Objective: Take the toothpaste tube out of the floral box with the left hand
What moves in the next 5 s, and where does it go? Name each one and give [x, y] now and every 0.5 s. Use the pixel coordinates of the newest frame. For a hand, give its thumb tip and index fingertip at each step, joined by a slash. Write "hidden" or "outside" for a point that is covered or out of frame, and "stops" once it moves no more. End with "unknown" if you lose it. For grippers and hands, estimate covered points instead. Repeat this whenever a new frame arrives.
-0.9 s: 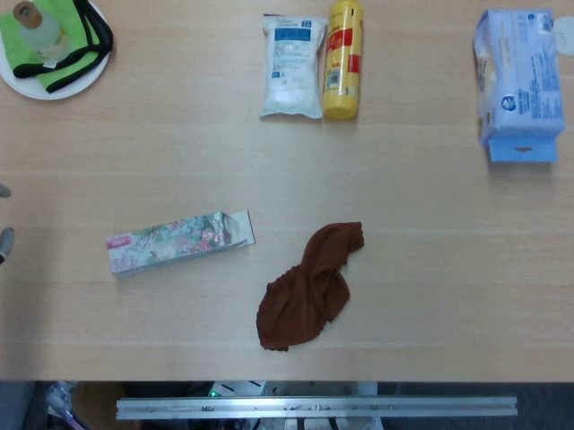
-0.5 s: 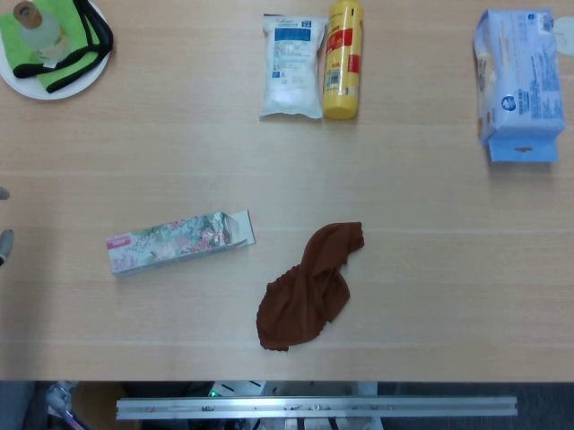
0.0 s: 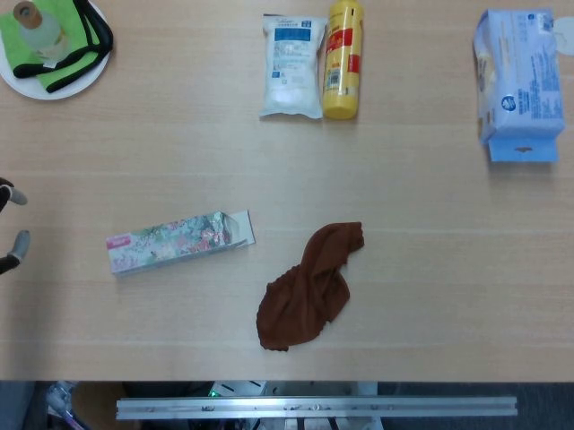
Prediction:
floral toothpaste box: [178, 243] [178, 243] [178, 243] [178, 243] [179, 241] [180, 240] [181, 238] [185, 230] [178, 217] [148, 185] [125, 156]
left robot hand: [25, 233]/[25, 202] [77, 254]/[80, 203] [109, 268]/[118, 208] [132, 270]/[146, 209] [140, 267]/[155, 207] [142, 265]/[156, 209] [145, 264]/[155, 217] [151, 259]/[157, 215] [142, 247]/[150, 202] [110, 208]/[126, 171] [99, 178]/[121, 147]

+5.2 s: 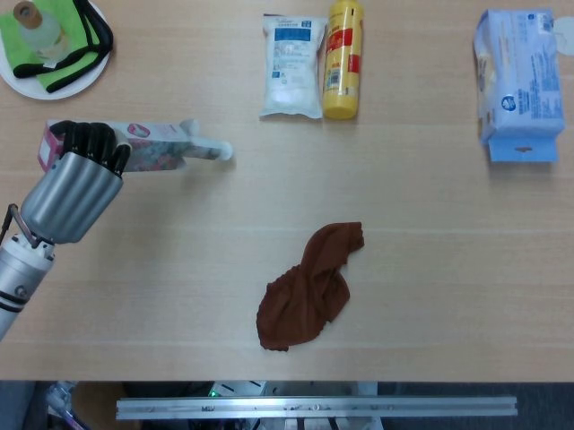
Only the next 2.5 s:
floral toothpaste box: [117, 146] [114, 143] [130, 169] [137, 191] stops
floral toothpaste tube: [182, 147] [262, 139] stops
left robot hand: [100, 168]/[124, 140] [88, 167]/[111, 137] [87, 205]/[93, 155] [79, 220]/[93, 152] [59, 196]/[56, 142] [24, 207]/[19, 157]

